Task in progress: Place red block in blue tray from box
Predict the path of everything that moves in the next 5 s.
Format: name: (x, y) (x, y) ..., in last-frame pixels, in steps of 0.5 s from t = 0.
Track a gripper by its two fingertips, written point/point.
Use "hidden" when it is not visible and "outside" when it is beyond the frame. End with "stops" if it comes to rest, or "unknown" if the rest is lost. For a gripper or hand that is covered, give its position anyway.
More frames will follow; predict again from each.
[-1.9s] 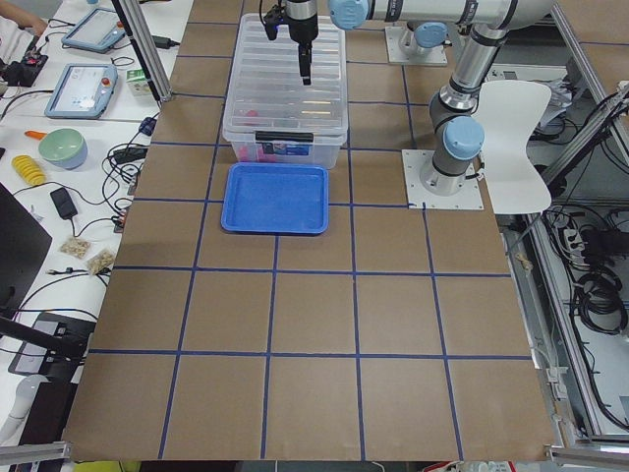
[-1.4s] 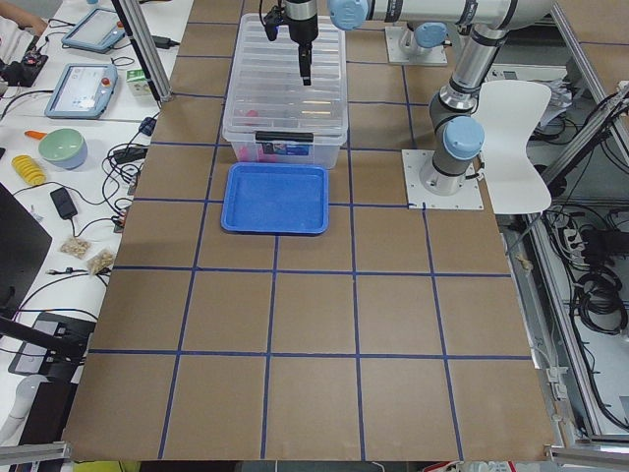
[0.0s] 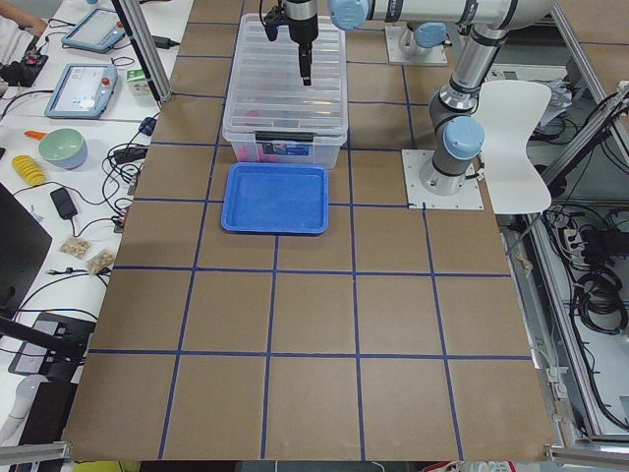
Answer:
clear plastic box lid: (289, 73) (290, 67) (290, 62) (291, 56) (292, 49) (292, 42) (293, 38) stops
robot's left gripper: (308, 86)/(309, 67) (308, 86)/(309, 67) (308, 86)/(309, 67) (308, 86)/(309, 67) (307, 87)/(309, 67) (306, 89)/(308, 70) (300, 105)/(301, 85) (290, 121)/(292, 102) (287, 128)/(291, 113) (284, 130)/(289, 116) (284, 139)/(289, 126)
robot's right gripper: (290, 22)/(292, 10) (289, 26)/(291, 14) (289, 21)/(290, 8) (289, 12)/outside (291, 4)/outside outside outside outside outside outside outside

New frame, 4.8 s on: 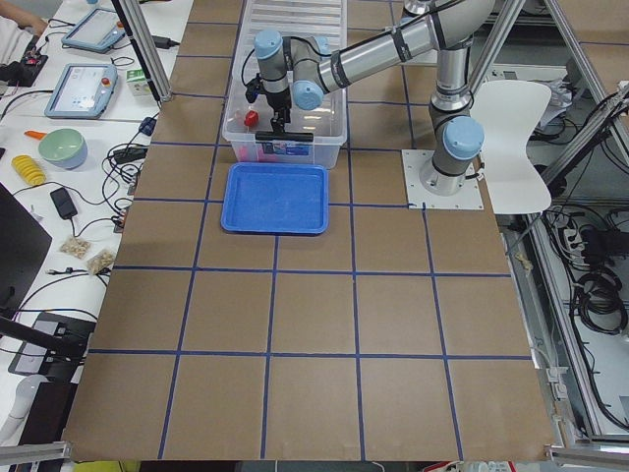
red block: hidden hidden hidden hidden hidden (278, 130) (273, 114) (268, 134) (265, 162) (267, 186) (271, 196)
robot's left gripper: (284, 136)/(288, 123) (285, 142)/(290, 130) (284, 147)/(289, 134) (283, 150)/(288, 137) (283, 148)/(286, 141) (279, 137)/(282, 131) (275, 113)/(278, 105) (267, 125)/(269, 116) (266, 173)/(267, 164) (271, 197)/(271, 188) (275, 204)/(275, 195)

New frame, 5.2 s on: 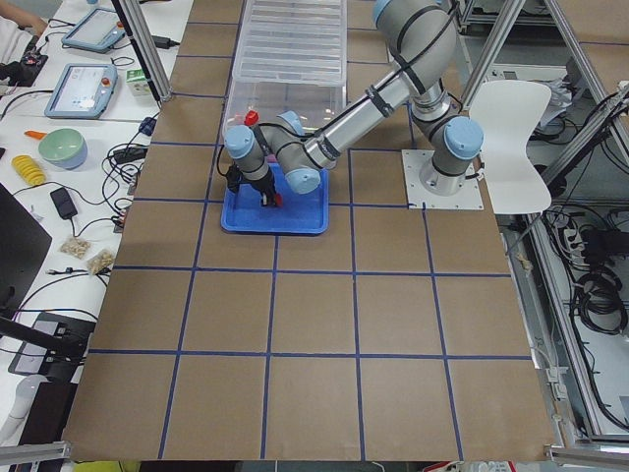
clear plastic box lid: (293, 34) (293, 35) (293, 35) (292, 41) (291, 51) (290, 61) (289, 67) (289, 73) stops
robot's left gripper: (275, 205)/(275, 197) (274, 209)/(274, 192) (268, 195)/(269, 172) (271, 148)/(272, 124) (281, 98)/(284, 76) (298, 78)/(300, 57) (304, 87)/(308, 68) stops
robot's right gripper: outside outside outside outside (298, 0)/outside (293, 10)/outside (289, 18)/(291, 6) (286, 15)/(287, 3) outside outside outside

